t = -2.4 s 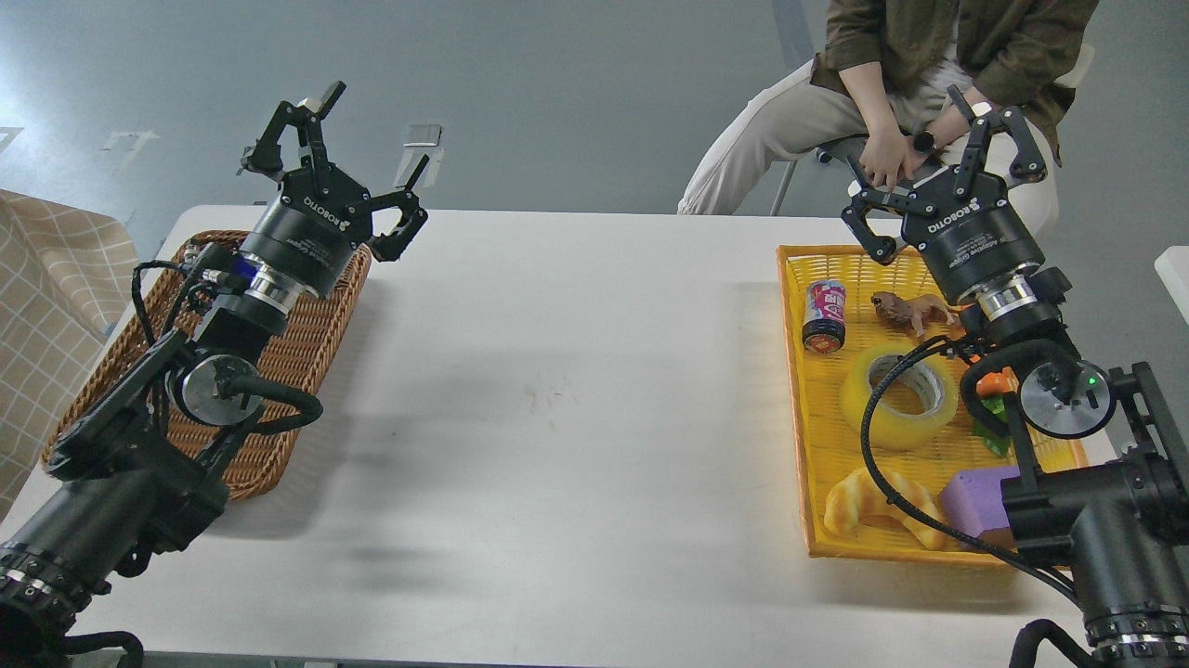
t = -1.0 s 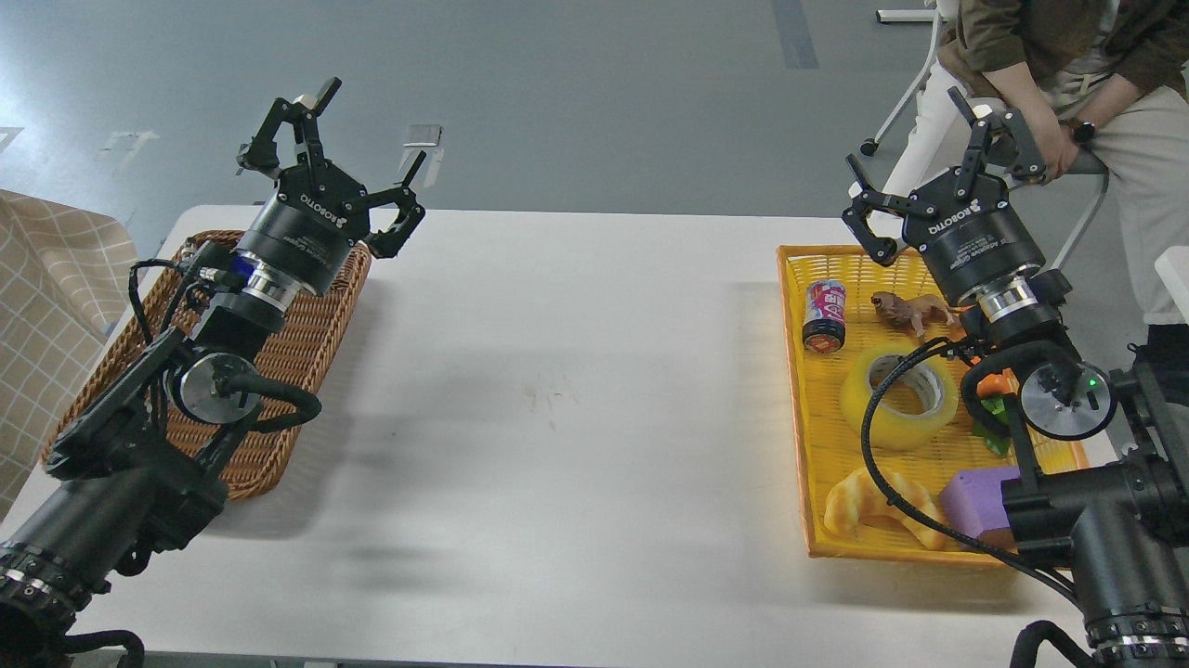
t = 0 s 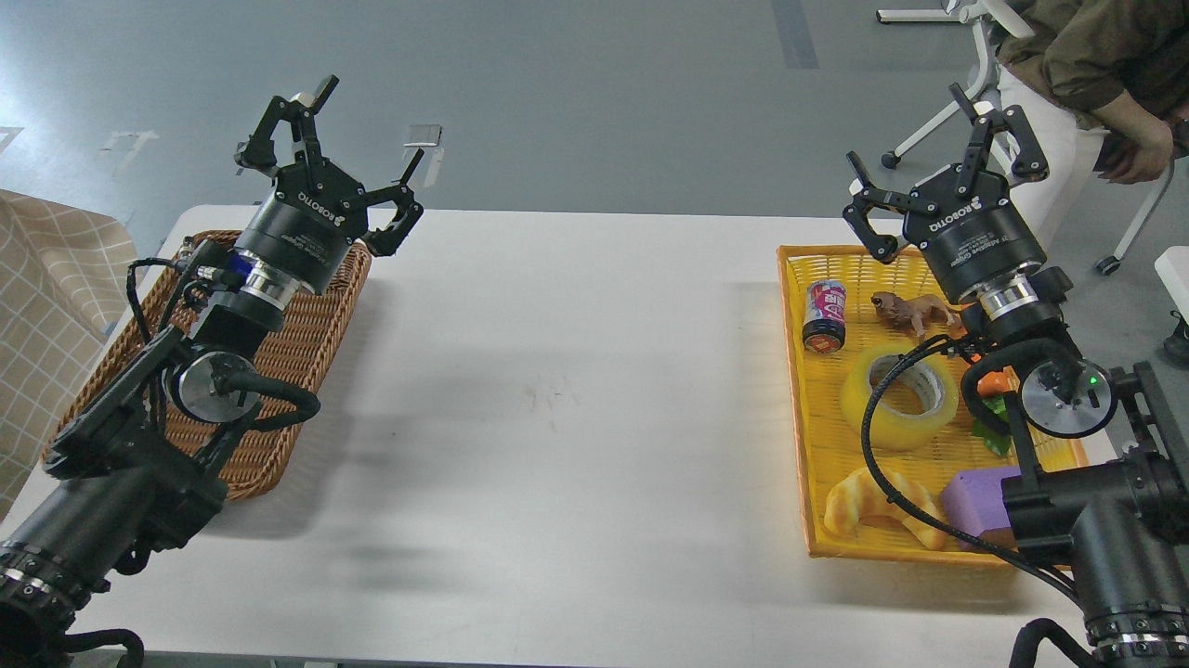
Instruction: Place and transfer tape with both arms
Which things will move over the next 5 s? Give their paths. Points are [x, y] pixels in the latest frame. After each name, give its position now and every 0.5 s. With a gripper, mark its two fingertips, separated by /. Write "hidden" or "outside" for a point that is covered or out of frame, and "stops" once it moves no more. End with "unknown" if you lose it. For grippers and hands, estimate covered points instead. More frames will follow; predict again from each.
robot's right gripper: [956, 87]/[860, 147] [958, 82]/[862, 143] [961, 79]/[863, 140] [954, 75]/[857, 137] [899, 82]/[827, 168] [926, 133]/[922, 210] [913, 197]/[964, 233] [894, 225]/[950, 255] [908, 276]/[979, 285] [916, 343]/[989, 344] [912, 361]/[979, 359]

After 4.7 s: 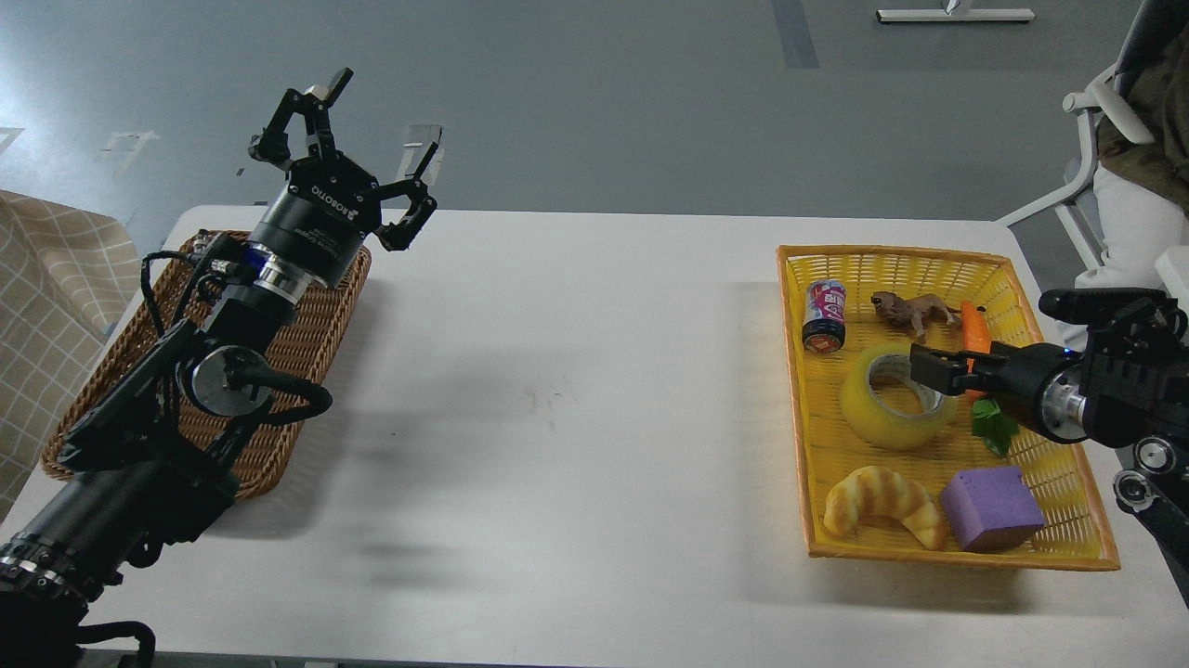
yellow tape roll: [899, 395] [899, 395] [896, 395] [891, 395] [886, 395] [872, 326] [842, 243] [735, 261] [634, 310] [595, 348] [605, 354]
robot's right gripper: [913, 349]/[985, 349] [918, 366]/[977, 366] [910, 374]/[951, 374] [902, 377]/[941, 377] [913, 382]/[919, 382] [921, 354]/[921, 354] [881, 225]/[881, 225] [753, 236]/[753, 236] [663, 288]/[663, 288] [621, 326]/[621, 326] [629, 333]/[629, 333]

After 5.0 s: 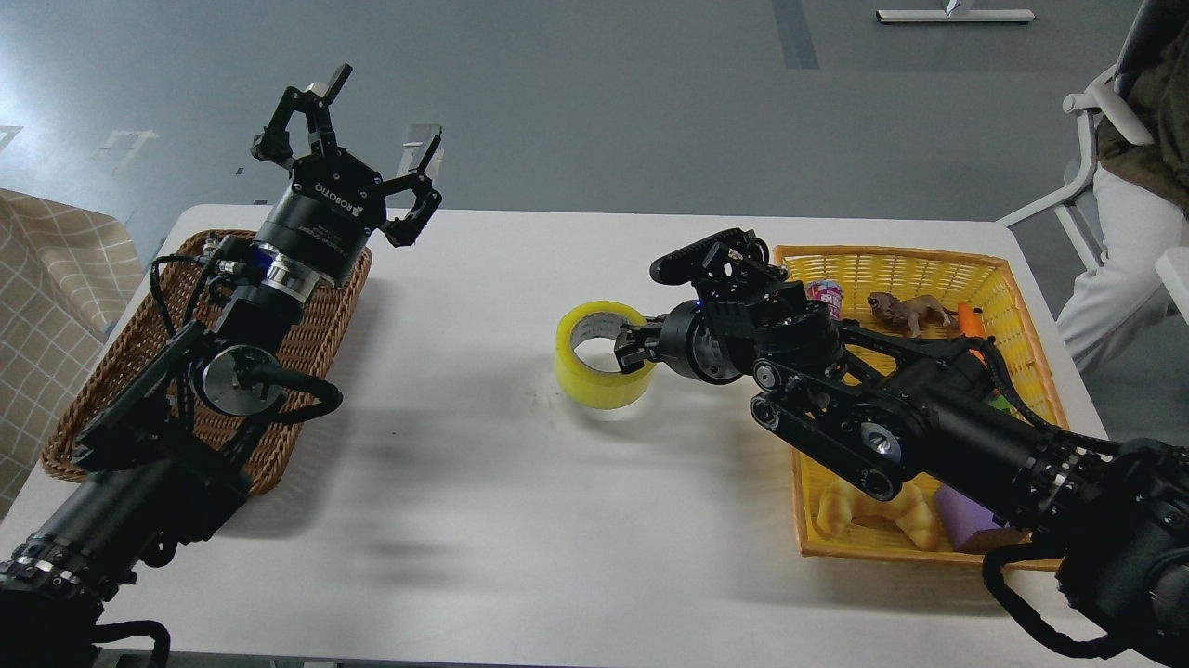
yellow tape roll: [606, 354] [615, 366] [619, 382] stops
robot's left gripper: [343, 71]/[426, 134] [345, 72]/[427, 135] [351, 73]/[433, 136] [352, 73]/[434, 136] [352, 73]/[434, 137] [352, 81]/[433, 143] [353, 77]/[432, 141] [349, 76]/[428, 140] [350, 80]/[428, 144] [358, 82]/[435, 147] [369, 96]/[442, 161]
robot's right gripper: [630, 333]/[630, 333] [639, 345]/[639, 345] [639, 364]/[645, 362] [616, 375]/[679, 350] [585, 332]/[649, 304] [667, 201]/[736, 199] [820, 112]/[855, 164] [967, 55]/[911, 144] [1027, 72]/[933, 144] [1044, 105]/[944, 167] [1068, 141]/[968, 191]

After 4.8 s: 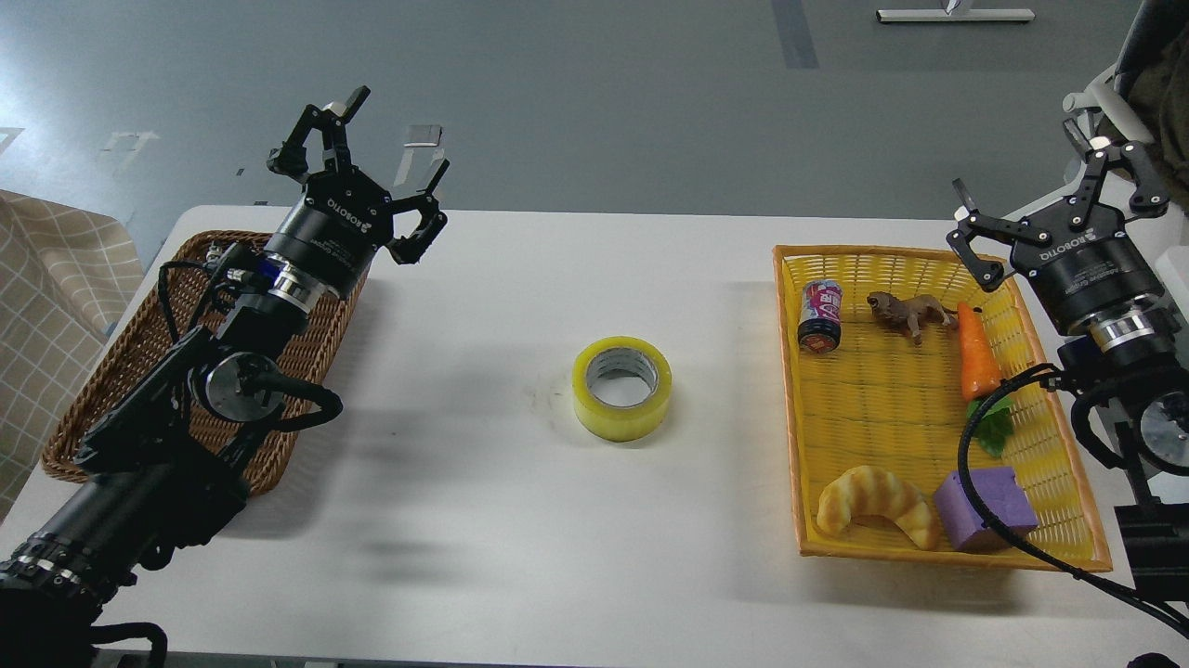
yellow tape roll: [622, 388] [622, 388] [622, 388] [622, 388] [622, 388] [622, 388] [622, 388] [622, 388] [622, 388] [627, 393] [595, 328]
robot's left gripper: [362, 92]/[436, 157] [373, 88]/[447, 154] [452, 93]/[493, 169] [491, 69]/[499, 139] [558, 138]/[520, 163] [587, 252]/[535, 231] [614, 323]/[557, 285] [630, 351]/[571, 315] [612, 372]/[558, 340] [591, 367]/[591, 367] [593, 308]/[593, 308]
robot's right gripper: [1070, 121]/[966, 174] [1063, 143]/[967, 193] [1065, 145]/[968, 195] [1060, 151]/[964, 200] [1050, 157]/[956, 205] [1032, 157]/[939, 203] [1030, 168]/[938, 214] [1030, 173]/[939, 218] stops

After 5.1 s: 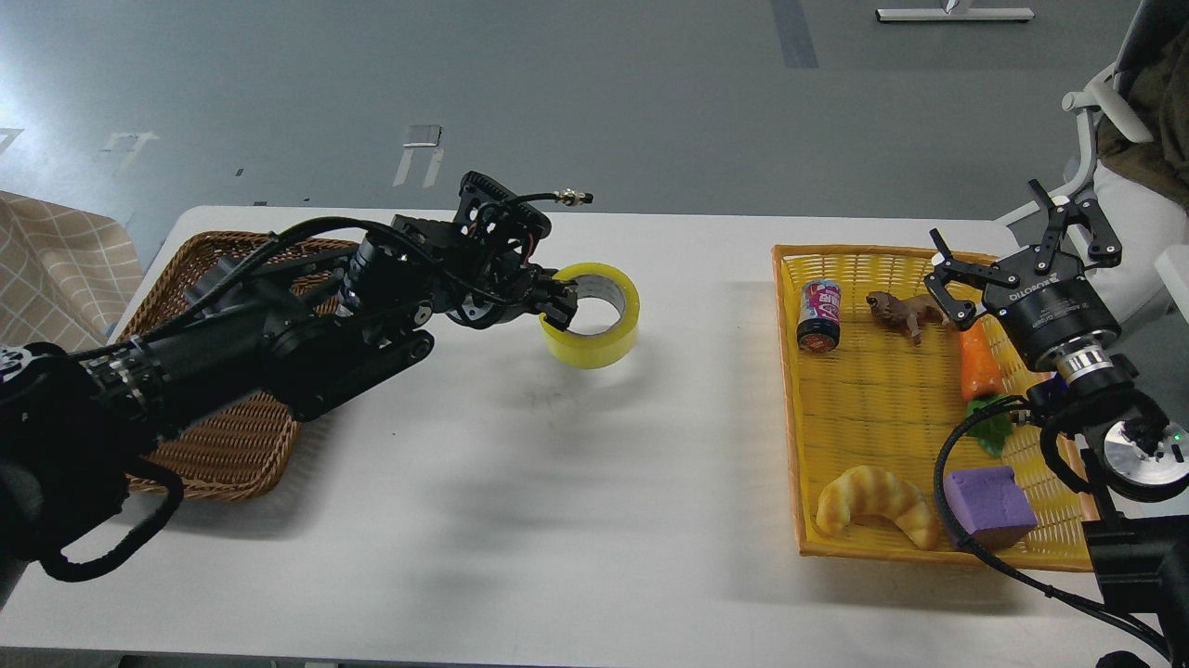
yellow tape roll: [589, 315] [448, 291] [290, 277] [194, 306] [203, 354] [216, 359] stops
robot's left gripper: [577, 294]/[577, 294] [395, 188]/[395, 188] [195, 190]/[195, 190] [150, 291]/[150, 291] [171, 338]/[171, 338] [176, 342]/[175, 342] [204, 337]/[141, 341] [242, 184]/[192, 216] outside/[360, 85] outside/[470, 68] [456, 4]/[519, 88]
robot's right gripper: [1034, 181]/[942, 225] [1016, 189]/[926, 231] [1004, 191]/[916, 232] [995, 193]/[907, 234] [995, 194]/[907, 235] [995, 195]/[908, 236] [997, 194]/[909, 235] [995, 191]/[908, 232] [1010, 136]/[918, 185] [980, 69]/[892, 135] [951, 53]/[870, 125]

